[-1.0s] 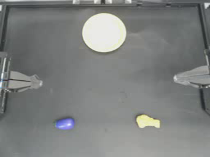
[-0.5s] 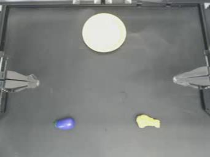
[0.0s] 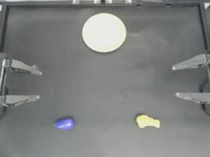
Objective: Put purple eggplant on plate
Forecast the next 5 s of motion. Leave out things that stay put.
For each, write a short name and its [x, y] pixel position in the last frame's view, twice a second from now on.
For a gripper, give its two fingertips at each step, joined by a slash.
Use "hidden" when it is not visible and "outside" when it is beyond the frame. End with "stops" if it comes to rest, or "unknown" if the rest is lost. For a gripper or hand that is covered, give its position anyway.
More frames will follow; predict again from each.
purple eggplant: [64, 124] [64, 124] [64, 124] [64, 124] [64, 124] [64, 124] [65, 124] [68, 122] [79, 88] [91, 52] [98, 34]
robot's left gripper: [39, 70]/[34, 99] [46, 78]/[42, 104] [59, 95]/[56, 119] [66, 108]/[63, 131] [71, 114]/[69, 137] [71, 118]/[69, 140] [73, 119]/[72, 136] [77, 116]/[75, 134] [85, 76]/[86, 94] [95, 35]/[99, 53] [107, 23]/[110, 40]

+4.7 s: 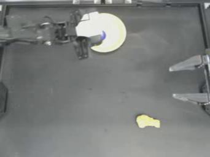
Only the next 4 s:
purple eggplant: [96, 36] [100, 31] [102, 29] stops
robot's left gripper: [101, 29]/[104, 47] [105, 21]/[109, 38] [107, 20]/[111, 35] [106, 23]/[109, 38] [107, 23]/[110, 39] [108, 20]/[113, 39] [109, 12]/[114, 31] [104, 9]/[111, 30] [99, 28]/[104, 50]

